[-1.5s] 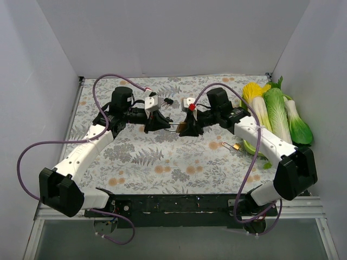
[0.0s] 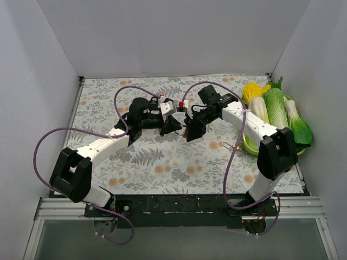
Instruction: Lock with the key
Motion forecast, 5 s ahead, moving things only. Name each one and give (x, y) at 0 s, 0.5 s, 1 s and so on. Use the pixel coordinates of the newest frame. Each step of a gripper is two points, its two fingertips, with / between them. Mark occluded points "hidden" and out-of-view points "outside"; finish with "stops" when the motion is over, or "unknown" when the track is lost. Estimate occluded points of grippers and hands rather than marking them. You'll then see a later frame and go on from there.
large brass padlock: (183, 132) (179, 127) (177, 121) (177, 112) (177, 107) (173, 109) (173, 106) (172, 108) (171, 110) stops
robot's left gripper: (183, 127)/(183, 128) (177, 122)/(177, 123) (168, 110)/(173, 117) (170, 109)/(174, 116) (169, 102)/(178, 97) (173, 101)/(181, 96) (173, 103)/(181, 97) (173, 103)/(179, 99) (166, 105)/(172, 100) stops
robot's right gripper: (184, 140)/(185, 137) (179, 135)/(179, 132) (177, 128)/(177, 125) (173, 124)/(173, 121) (173, 112)/(175, 110) (170, 115)/(173, 113) (170, 111)/(173, 109) (170, 112)/(173, 109) (176, 114)/(183, 107) (175, 122)/(180, 114) (174, 119)/(177, 115)

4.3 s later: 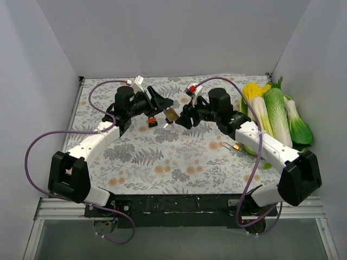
large brass padlock: (170, 112) (169, 111) (169, 109) (169, 109) (168, 109) (157, 98) (147, 129) (146, 141) (149, 142) stops
silver key: (176, 121) (176, 120) (175, 119) (175, 119) (175, 119) (174, 128) (174, 134) (172, 140) (171, 142) stops
robot's left gripper: (166, 107)/(172, 103) (166, 106)/(172, 101) (165, 106)/(170, 100) (165, 105)/(169, 99) (164, 105)/(169, 99) (153, 95)/(158, 88) (142, 128)/(151, 124) (143, 139)/(152, 137) (146, 140)/(156, 138) (148, 138)/(157, 136) (146, 138)/(158, 136)
robot's right gripper: (175, 121)/(181, 114) (174, 120)/(177, 115) (174, 122)/(178, 117) (175, 121)/(178, 117) (175, 119)/(175, 119) (176, 129)/(176, 129) (176, 137)/(176, 137) (173, 141)/(173, 141) (173, 147)/(173, 147) (169, 143)/(172, 144) (166, 139)/(177, 143)

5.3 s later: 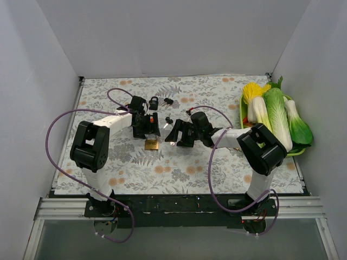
small long-shackle brass padlock: (232, 146) (232, 146) (232, 146) (232, 146) (229, 146) (218, 143) (202, 136) (192, 132) (187, 133) (185, 132) (183, 131)
tiny silver key: hidden (241, 149) (241, 149) (241, 149) (239, 149) (227, 146) (210, 140) (200, 137) (196, 136) hidden hidden
robot's left gripper: (145, 138)/(159, 135) (138, 112)/(153, 110) (140, 108)/(154, 106) (140, 109)/(154, 107) (140, 109)/(154, 108) (140, 111)/(153, 109) (150, 126)/(159, 123) (170, 125)/(174, 132) (176, 126)/(180, 127) (179, 128)/(181, 128) (179, 128)/(179, 128)
robot's right gripper: (166, 140)/(177, 143) (182, 132)/(193, 124) (222, 138)/(230, 128) (230, 146)/(234, 139) (231, 147)/(231, 146) (212, 141)/(212, 141) (200, 135)/(200, 135) (190, 132)/(190, 132) (187, 130)/(187, 130) (184, 129)/(184, 129) (184, 134)/(188, 121)

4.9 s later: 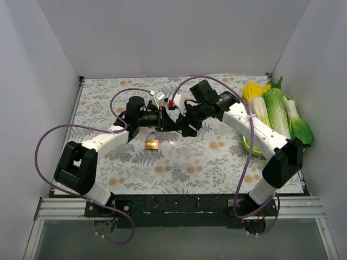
small long-shackle brass padlock: (183, 131) (183, 129) (184, 127) (184, 126) (183, 127) (182, 127) (180, 123) (177, 119) (176, 115) (175, 104) (170, 105)
robot's left gripper: (180, 128)/(181, 128) (178, 126)/(178, 126) (181, 123)/(181, 123) (181, 122)/(181, 122) (180, 122)/(180, 123) (179, 123)/(179, 123) (178, 118)/(178, 119) (178, 116)/(178, 117) (169, 105)/(172, 106) (162, 99)/(171, 94) (168, 104)/(174, 99)
robot's right gripper: (183, 135)/(185, 124) (192, 131)/(194, 118) (190, 133)/(191, 123) (187, 133)/(188, 126) (186, 131)/(186, 130) (184, 132)/(184, 131) (181, 128)/(181, 127) (179, 125)/(179, 124) (177, 122)/(177, 121) (176, 111)/(177, 110) (170, 108)/(171, 108)

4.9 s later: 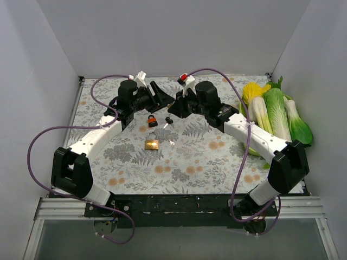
small long-shackle brass padlock: (170, 105) (170, 104) (170, 104) (170, 104) (169, 105) (169, 106) (169, 106) (168, 106) (163, 104) (157, 103) (150, 120)
tiny silver key: hidden hidden hidden hidden (173, 113) (173, 113) (173, 114) (173, 115) (172, 118) (171, 121) (171, 130)
robot's left gripper: (167, 104)/(174, 99) (168, 103)/(174, 99) (169, 103)/(173, 99) (170, 101)/(173, 99) (169, 102)/(172, 100) (169, 103)/(172, 101) (169, 104)/(172, 102) (169, 104)/(172, 102) (169, 105)/(172, 103) (158, 89)/(160, 87) (150, 118)/(153, 116)
robot's right gripper: (170, 109)/(170, 108) (171, 108)/(172, 108) (170, 109)/(171, 108) (168, 111)/(172, 109) (173, 115)/(176, 112) (173, 116)/(175, 114) (173, 116)/(175, 115) (173, 116)/(174, 114) (173, 114)/(173, 114) (171, 120)/(171, 120) (172, 133)/(172, 133)

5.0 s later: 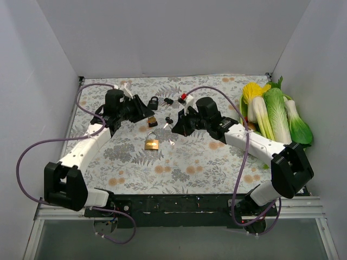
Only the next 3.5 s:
small long-shackle brass padlock: (150, 117) (152, 152) (152, 160) (154, 159) stops
tiny silver key: (171, 128) (170, 157) (168, 164) stops
robot's left gripper: (150, 114)/(154, 113) (151, 152)/(155, 150) (151, 160)/(155, 159) (152, 160)/(157, 159) (149, 160)/(159, 158) (140, 124)/(156, 119) (131, 98)/(148, 94) (131, 121)/(148, 118)
robot's right gripper: (172, 130)/(172, 130) (172, 158)/(172, 158) (169, 164)/(169, 164) (168, 164)/(168, 164) (166, 164)/(171, 161) (164, 146)/(173, 137) (210, 97)/(225, 92) (217, 117)/(231, 112)

